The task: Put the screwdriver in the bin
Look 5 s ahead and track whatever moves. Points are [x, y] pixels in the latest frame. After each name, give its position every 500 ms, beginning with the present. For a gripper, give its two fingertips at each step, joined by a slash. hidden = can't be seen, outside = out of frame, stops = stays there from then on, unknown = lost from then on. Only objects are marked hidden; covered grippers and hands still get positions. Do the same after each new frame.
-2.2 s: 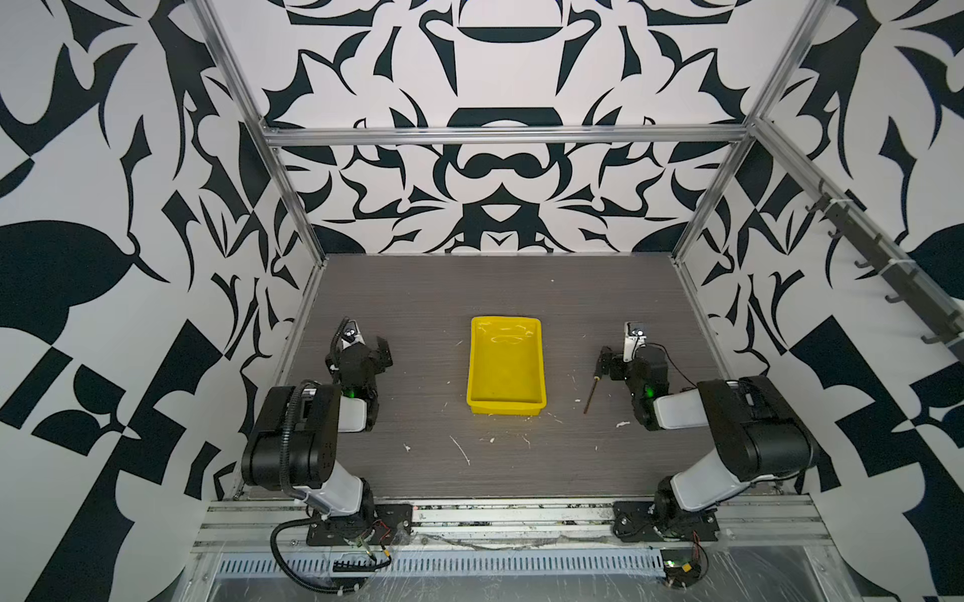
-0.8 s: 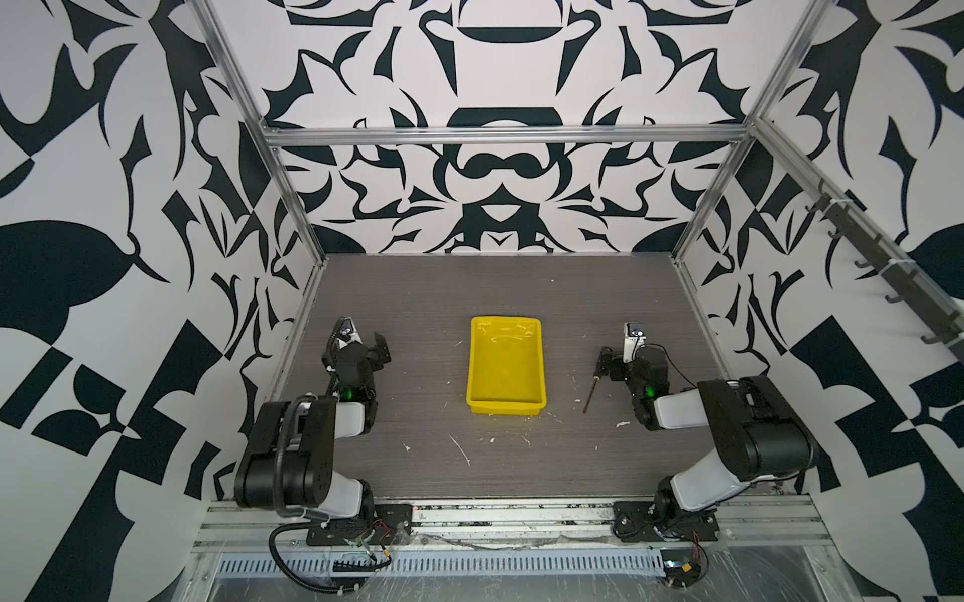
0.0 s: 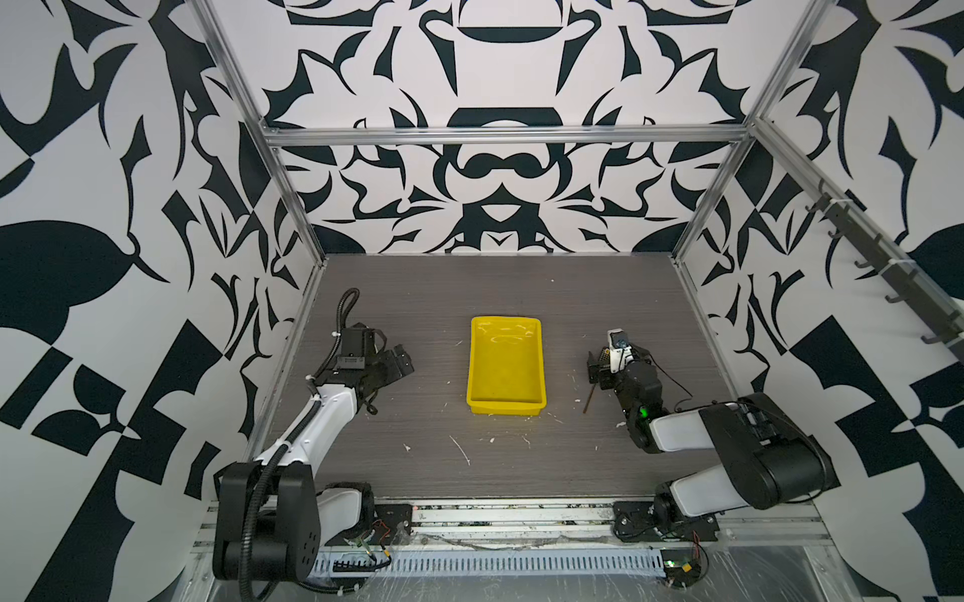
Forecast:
black-handled screwdriver: [598, 376] [598, 376] [598, 376] [598, 376] [599, 377] [600, 379] [607, 383] [589, 383] [553, 378] [519, 370] [492, 364]
left gripper: [390, 351]/[408, 360] [404, 345]/[419, 354] [391, 355]/[406, 360] [377, 364]/[394, 374] [375, 366]/[392, 380] [375, 366]/[392, 379] [377, 366]/[394, 380] stops
right gripper: [592, 355]/[630, 349] [578, 330]/[619, 325] [593, 369]/[623, 368] [590, 381]/[613, 379] [591, 375]/[605, 375] [595, 371]/[605, 373] [600, 376]/[612, 378] [583, 377]/[594, 378] [548, 371]/[559, 372] [513, 364]/[525, 365] [486, 357]/[498, 359]

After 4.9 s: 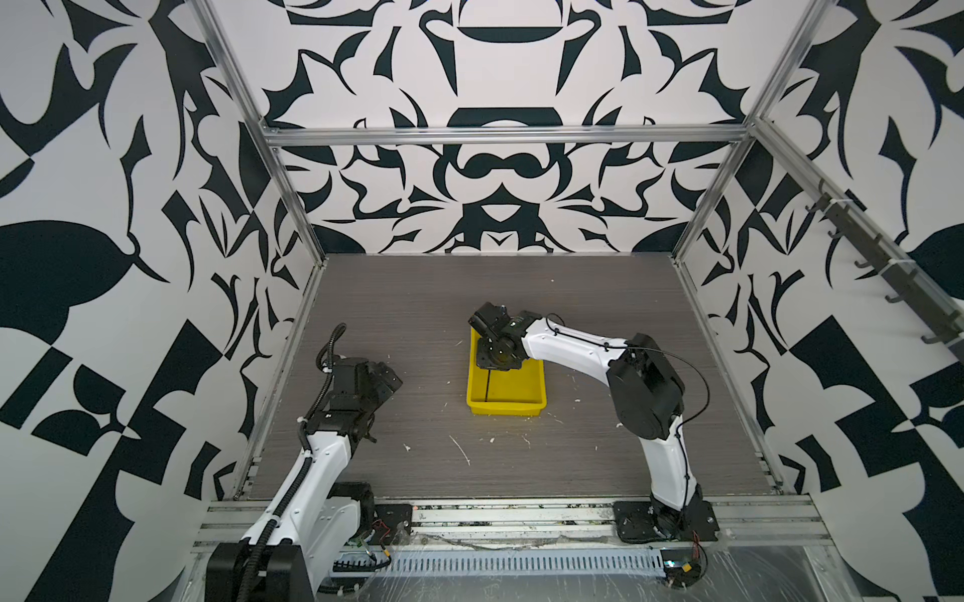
left gripper: [383, 364]/[399, 379] [384, 364]/[401, 379] [386, 364]/[402, 379] [386, 364]/[402, 379] [386, 363]/[402, 378] [386, 363]/[403, 378] [387, 363]/[403, 379] [386, 357]/[403, 374] [383, 343]/[398, 359] [373, 331]/[392, 343] [358, 338]/[390, 342]
right gripper: [485, 358]/[497, 360] [488, 354]/[503, 355] [505, 334]/[526, 336] [540, 354]/[569, 340] [576, 374]/[612, 345] [592, 368]/[632, 347] [603, 356]/[647, 349] [607, 349]/[652, 348] stops

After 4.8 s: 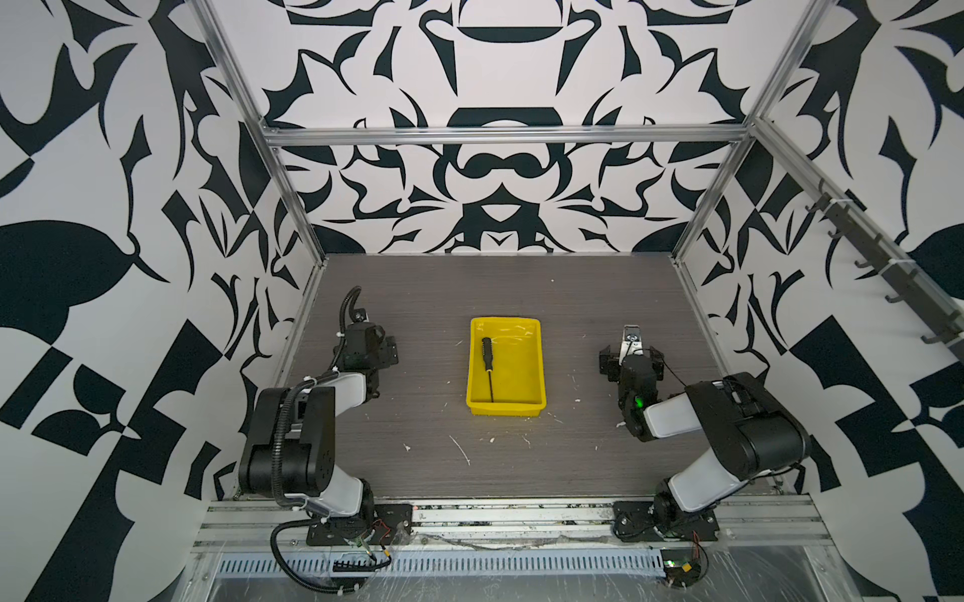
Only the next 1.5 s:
left gripper: [366, 333]/[393, 340] [345, 345]/[386, 346] stops

